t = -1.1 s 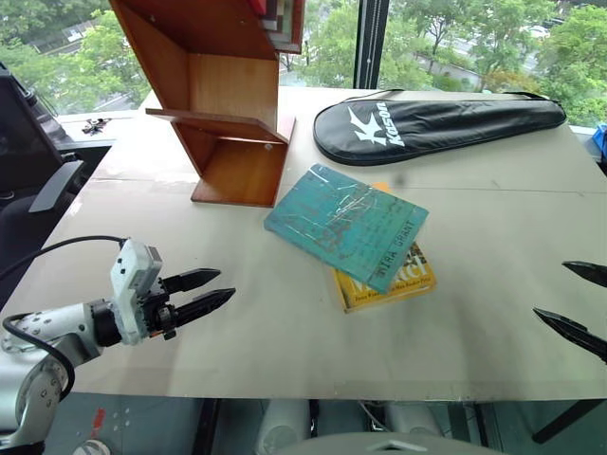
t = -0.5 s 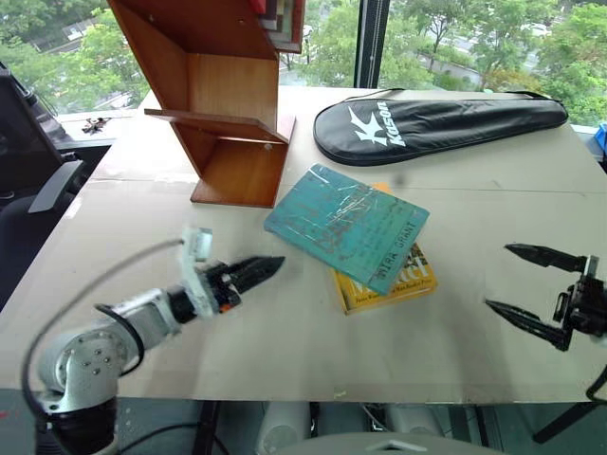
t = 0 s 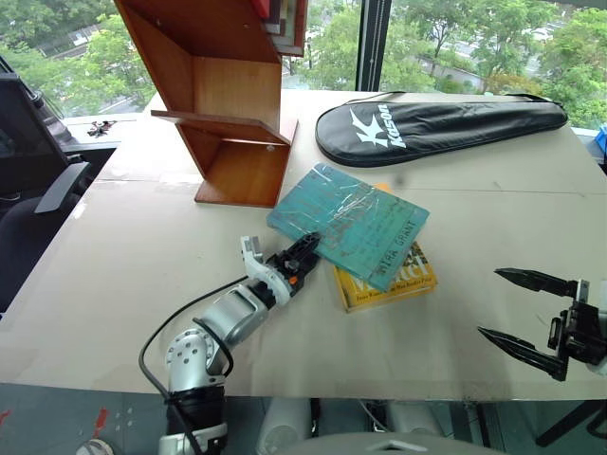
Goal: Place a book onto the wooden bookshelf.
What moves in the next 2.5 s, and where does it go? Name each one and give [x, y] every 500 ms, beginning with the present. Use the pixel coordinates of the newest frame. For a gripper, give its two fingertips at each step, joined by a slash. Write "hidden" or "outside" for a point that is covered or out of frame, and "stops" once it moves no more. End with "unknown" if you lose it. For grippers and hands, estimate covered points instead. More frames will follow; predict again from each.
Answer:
teal book: [349, 222] [359, 214] [358, 215] [339, 206] [295, 150] [251, 94]
left gripper: [320, 234]/[314, 246] [327, 221]/[325, 237] [325, 219]/[323, 234] [304, 209]/[303, 221] [274, 152]/[273, 164] [243, 95]/[243, 108]
right gripper: [493, 271]/[476, 328] [486, 263]/[470, 326] [483, 256]/[464, 317] [485, 251]/[464, 308] [494, 220]/[470, 273] [502, 189]/[476, 237]

